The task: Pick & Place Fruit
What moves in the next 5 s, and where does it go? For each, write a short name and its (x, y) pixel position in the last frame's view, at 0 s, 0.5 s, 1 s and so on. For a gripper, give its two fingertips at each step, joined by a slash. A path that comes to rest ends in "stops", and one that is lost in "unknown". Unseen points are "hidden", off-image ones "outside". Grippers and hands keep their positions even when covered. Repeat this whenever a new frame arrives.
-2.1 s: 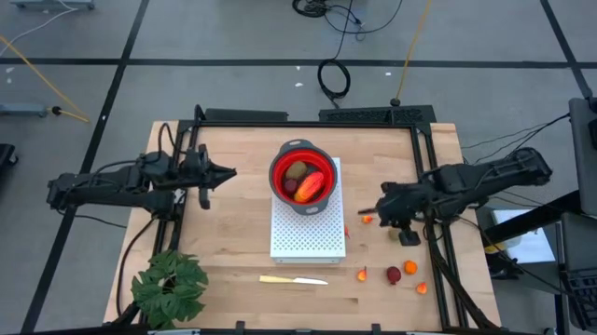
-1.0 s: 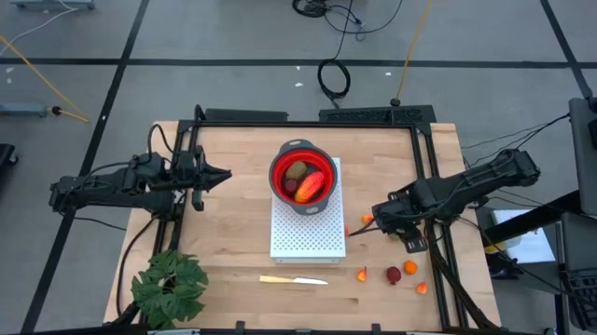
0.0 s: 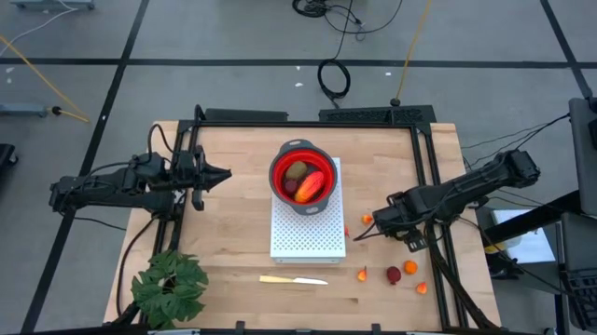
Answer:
brown kiwi: hidden hidden hidden hidden hidden hidden (376, 236) (363, 239) (349, 239) (342, 225) (337, 216)
robot's right gripper: (407, 235)/(401, 220) (405, 237)/(398, 223) (405, 237)/(398, 223) (406, 238)/(399, 225) (404, 239)/(397, 226) (397, 240)/(394, 229) (375, 243)/(376, 233) (356, 243)/(358, 236) (344, 239)/(347, 239) (337, 214)/(337, 221) (335, 210)/(334, 218)

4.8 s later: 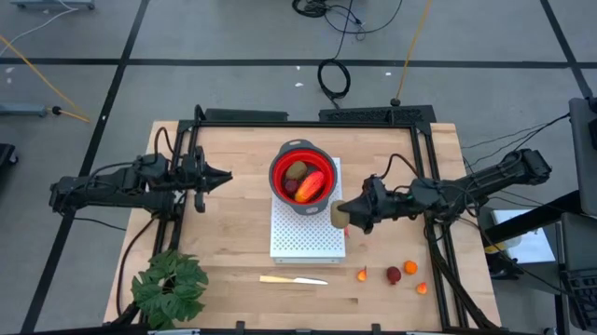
brown kiwi: (340, 214) (336, 216) (334, 210) (331, 196) (330, 186) (330, 177) (330, 170) (318, 173) (306, 169) (304, 167) (299, 170)
robot's right gripper: (338, 208)/(336, 216) (334, 215)/(332, 215) (333, 212)/(331, 202) (329, 203)/(329, 188) (327, 192)/(329, 177) (327, 185)/(329, 170) (327, 177)/(328, 162) (316, 178)/(315, 163) (309, 172)/(307, 159) (309, 172)/(306, 159) (303, 176)/(300, 163)

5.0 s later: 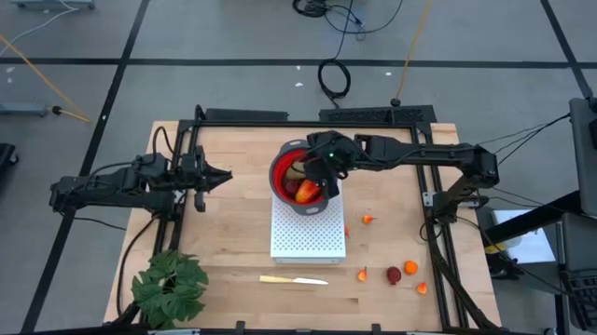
robot's right gripper: (303, 176)/(300, 163) (302, 175)/(300, 162) (302, 177)/(300, 160) (302, 179)/(300, 163) (315, 198)/(315, 192) (340, 229)/(339, 229) (381, 247)/(381, 247) (399, 257)/(399, 257) (401, 264)/(401, 264) (398, 266)/(398, 266) (401, 270)/(394, 266)

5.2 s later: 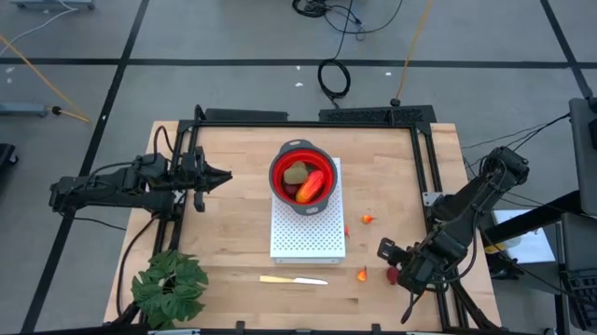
dark red pomegranate: (394, 274) (394, 274) (394, 274) (394, 274) (394, 274) (389, 274) (382, 278) (374, 286) (359, 286) (337, 265) (325, 235)
robot's right gripper: (403, 271)/(391, 265) (402, 276)/(387, 270) (404, 280)/(388, 275) (402, 281)/(387, 275) (400, 282)/(388, 276) (395, 281)/(383, 274) (382, 285)/(375, 273) (374, 292)/(376, 281) (356, 300)/(357, 293) (332, 268)/(330, 261) (321, 241)/(319, 229)

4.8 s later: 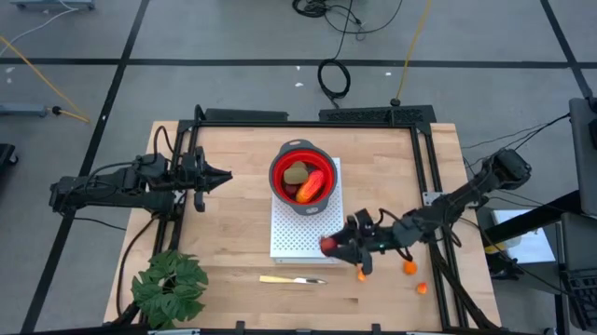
dark red pomegranate: (328, 246) (321, 220) (323, 194) (328, 180) (331, 177) (346, 180) (365, 191) (369, 191) (335, 176) (325, 162) (312, 160)
robot's right gripper: (325, 251)/(323, 241) (317, 227)/(317, 213) (317, 200)/(321, 184) (322, 184)/(328, 170) (324, 182)/(329, 166) (340, 185)/(332, 174) (405, 199)/(385, 188) (398, 199)/(379, 188) (332, 178)/(327, 168) (321, 168)/(322, 156) (306, 166)/(309, 153)

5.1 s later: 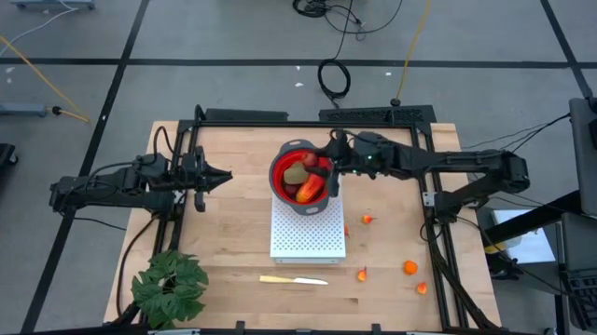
robot's right gripper: (305, 168)/(308, 155) (308, 169)/(312, 157) (309, 174)/(313, 162) (307, 177)/(310, 164) (306, 176)/(308, 163) (305, 177)/(309, 159) (328, 201)/(327, 185) (352, 219)/(352, 215) (379, 244)/(379, 244) (403, 255)/(403, 255) (417, 267)/(412, 261)

